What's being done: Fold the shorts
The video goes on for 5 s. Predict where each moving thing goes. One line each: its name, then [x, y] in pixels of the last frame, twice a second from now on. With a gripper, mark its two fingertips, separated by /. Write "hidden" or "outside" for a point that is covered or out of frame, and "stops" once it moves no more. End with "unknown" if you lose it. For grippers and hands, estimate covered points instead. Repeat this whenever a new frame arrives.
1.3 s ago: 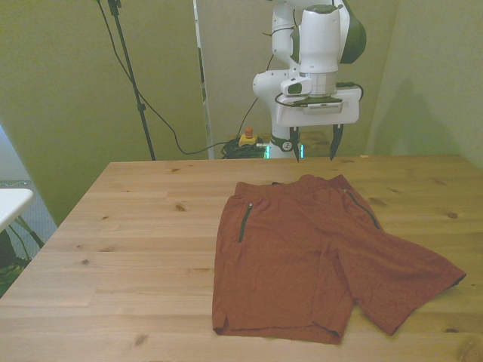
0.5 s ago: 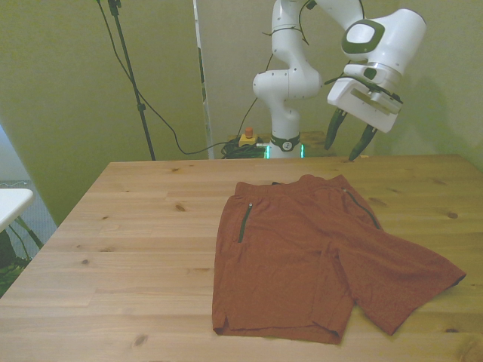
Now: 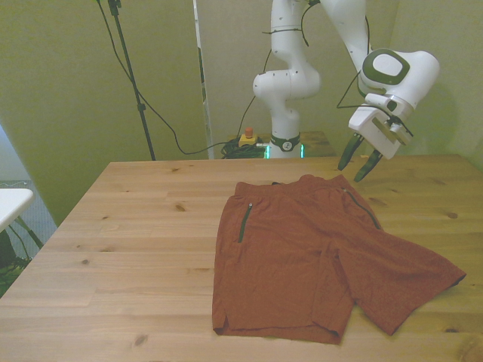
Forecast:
rust-orange shorts: [317, 260] [317, 260] [316, 261] [316, 261] [317, 260] [317, 259] [318, 258] [318, 258] [311, 257] [300, 257] [297, 259]
gripper: [343, 168]/[358, 179] [335, 174]/[349, 185] [322, 177]/[338, 189] [322, 182]/[333, 191] [327, 186]/[330, 189] [332, 187]/[332, 187] [347, 171]/[347, 171] [344, 148]/[344, 148] [293, 150]/[293, 150] [255, 167]/[255, 167] [240, 195]/[240, 195]

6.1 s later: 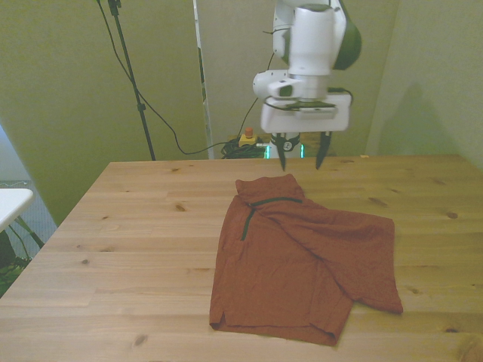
rust-orange shorts: [297, 259] [297, 259] [297, 259] [297, 259] [297, 259] [297, 259] [297, 259] [297, 257] [281, 264] [275, 266] [275, 267]
gripper: [278, 166]/[308, 164] [325, 183]/[345, 188] [353, 196]/[364, 206] [355, 208]/[365, 217] [347, 217]/[359, 226] [351, 222]/[358, 227] [352, 226]/[354, 227] [349, 203]/[349, 203] [273, 190]/[273, 190] [241, 216]/[241, 216] [238, 238]/[238, 238]

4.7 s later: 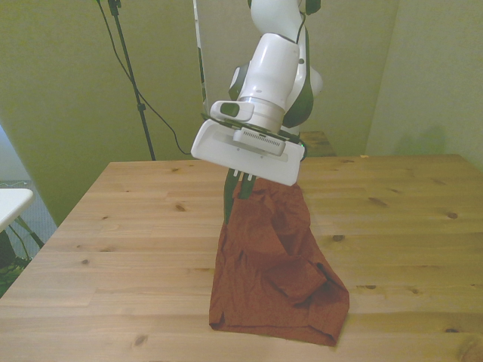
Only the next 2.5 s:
gripper: [229, 220]/[229, 220] [203, 233]/[205, 233] [181, 232]/[205, 231] [206, 201]/[244, 200] [260, 142]/[293, 133] [289, 128]/[318, 118]

